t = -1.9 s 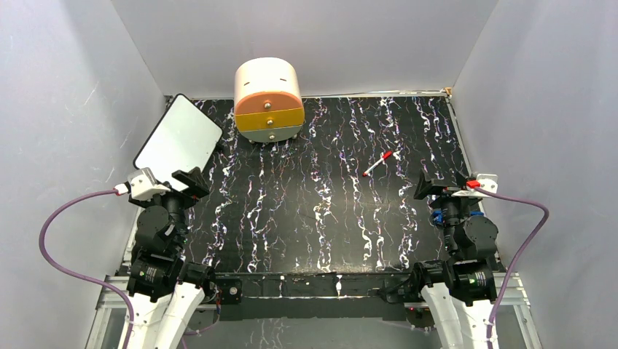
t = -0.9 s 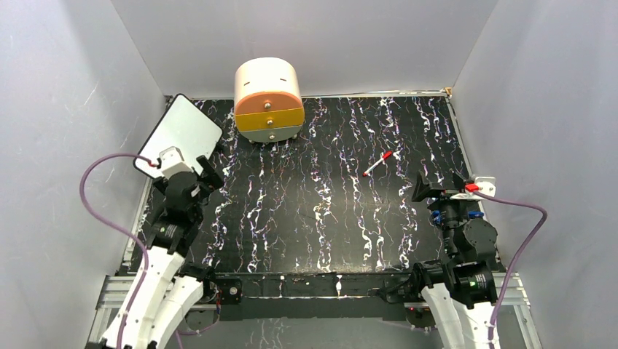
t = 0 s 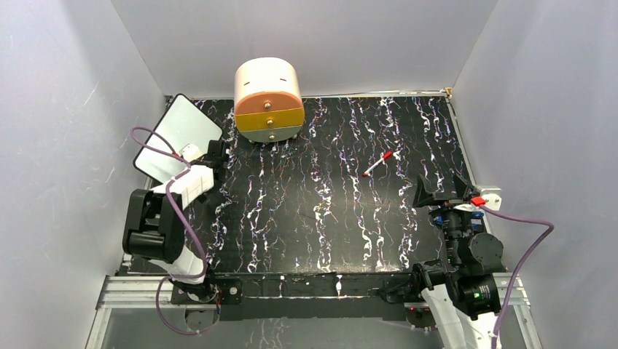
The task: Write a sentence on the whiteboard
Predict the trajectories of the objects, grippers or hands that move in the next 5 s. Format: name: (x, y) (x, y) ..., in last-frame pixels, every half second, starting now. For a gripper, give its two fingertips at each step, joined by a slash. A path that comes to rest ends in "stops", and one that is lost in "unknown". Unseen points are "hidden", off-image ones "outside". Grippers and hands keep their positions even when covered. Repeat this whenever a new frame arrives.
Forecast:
black-framed whiteboard: (178, 141) (178, 141) (179, 141) (189, 158) (216, 167) (250, 171) (290, 167) (303, 169) stops
robot's left gripper: (200, 195)/(216, 178) (197, 191)/(205, 179) (198, 187)/(200, 184) (200, 209)/(202, 206) (219, 217)/(221, 214) (250, 217)/(253, 215) (288, 209)/(291, 208) (294, 214)/(298, 213) (289, 218)/(311, 211) (279, 191)/(308, 188) (258, 143)/(292, 149)
robot's right gripper: (421, 173)/(454, 173) (420, 174)/(454, 174) (420, 174)/(453, 174) (419, 174)/(452, 174) (418, 175)/(452, 174) (415, 173)/(448, 172) (411, 173)/(444, 172) (411, 173)/(444, 172) (399, 169)/(430, 167) (382, 167)/(409, 168) (380, 161)/(406, 166)

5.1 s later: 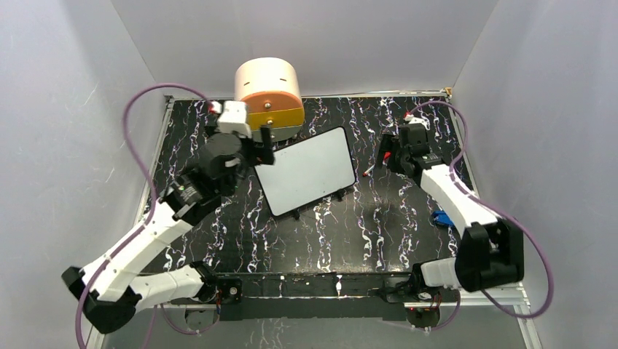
white marker pen: (377, 165) (377, 165) (377, 165) (378, 173) (377, 176) (358, 176) (320, 185) (313, 191) (307, 196) stops
red marker cap: (387, 154) hidden hidden hidden hidden (355, 159) (312, 172) (303, 177) (295, 182) (293, 183) (285, 183)
robot's left gripper: (238, 135)/(272, 137) (207, 140)/(240, 137) (201, 138)/(233, 135) (211, 140)/(242, 139) (231, 142)/(259, 146) (249, 158)/(272, 159) (263, 173)/(280, 168) (284, 183)/(298, 178) (293, 180)/(299, 178) (294, 179)/(296, 178) (287, 179)/(288, 177)
robot's right gripper: (379, 161)/(404, 167) (372, 162)/(392, 168) (370, 163)/(382, 167) (376, 169)/(379, 170) (383, 185)/(386, 186) (363, 176)/(365, 176) (325, 194)/(327, 193) (309, 199)/(310, 198) (306, 199)/(307, 197) (304, 202)/(307, 197) (303, 201)/(317, 190)

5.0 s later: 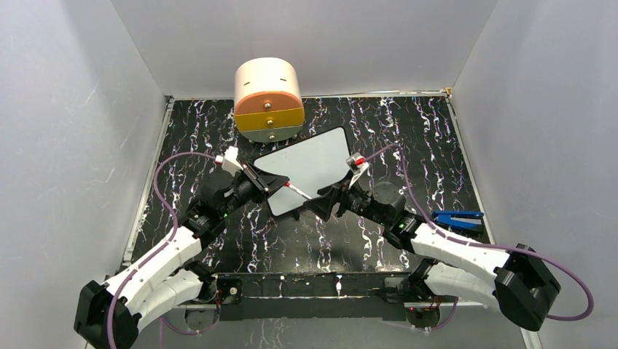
white marker pen: (305, 196) (307, 190) (309, 187) (310, 187) (310, 187) (311, 188) (313, 189) (317, 189) (327, 190) (334, 190) (336, 190)
red marker cap: (285, 183) (285, 179) (287, 177) (288, 177) (289, 177) (290, 178) (293, 178) (282, 165) (262, 149) (235, 159) (233, 186)
robot's left gripper: (287, 179)/(288, 177) (288, 174)/(288, 172) (290, 173)/(291, 172) (291, 174)/(291, 172) (293, 173)/(293, 172) (294, 173)/(294, 172) (298, 175)/(298, 173) (284, 160)/(284, 159) (261, 141)/(263, 139) (234, 158)/(236, 157) (231, 186)/(234, 186)
robot's right gripper: (304, 201)/(317, 190) (301, 193)/(310, 185) (300, 189)/(306, 183) (301, 188)/(305, 185) (303, 187)/(306, 185) (305, 186)/(306, 185) (311, 190)/(312, 189) (319, 192)/(319, 191) (327, 192)/(329, 191) (333, 191)/(335, 190) (335, 192)/(337, 191)

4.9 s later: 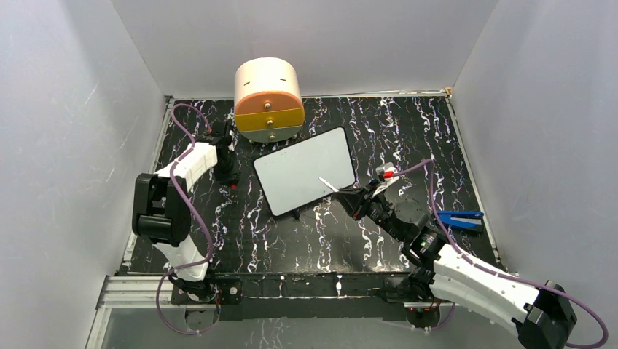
white marker pen: (336, 190) (333, 189) (330, 188) (328, 186) (329, 187) (330, 191) (326, 194) (314, 193) (311, 193) (305, 189) (294, 188)
robot's left gripper: (232, 185)/(234, 184) (228, 192)/(232, 191) (215, 192)/(235, 186) (207, 160)/(231, 152) (226, 149)/(247, 148) (259, 147)/(270, 150) (268, 153)/(272, 154) (271, 155)/(271, 156) (274, 159)/(275, 159) stops
robot's right gripper: (335, 192)/(337, 191) (331, 193)/(333, 192) (330, 189)/(332, 188) (327, 187)/(329, 186) (328, 188)/(330, 187) (328, 191)/(330, 190) (324, 193)/(325, 192) (313, 193)/(315, 192) (308, 194)/(310, 192) (306, 190)/(308, 188) (296, 186)/(298, 184)

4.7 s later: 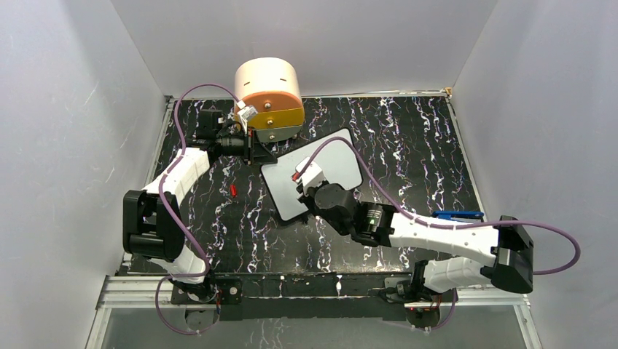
white marker pen: (301, 188) (289, 187) (278, 185) (275, 184) (273, 183) (272, 182) stops
robot's right gripper: (303, 188)/(305, 186) (293, 188)/(295, 185) (284, 188)/(286, 186) (279, 186)/(281, 184) (280, 187)/(282, 185) (280, 187)/(282, 185) stops

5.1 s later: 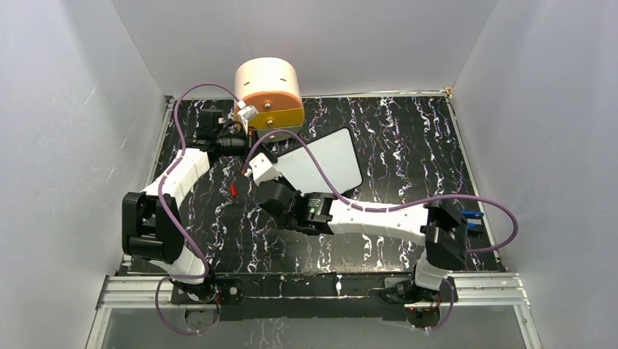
robot's right gripper: (276, 185)/(278, 183) (277, 191)/(279, 189) (280, 198)/(282, 196) (281, 194)/(283, 192) (277, 185)/(279, 183) (277, 183)/(279, 182) (277, 184)/(279, 182) (278, 183)/(280, 181) (281, 183)/(283, 181) (283, 187)/(285, 185) (281, 190)/(283, 188)

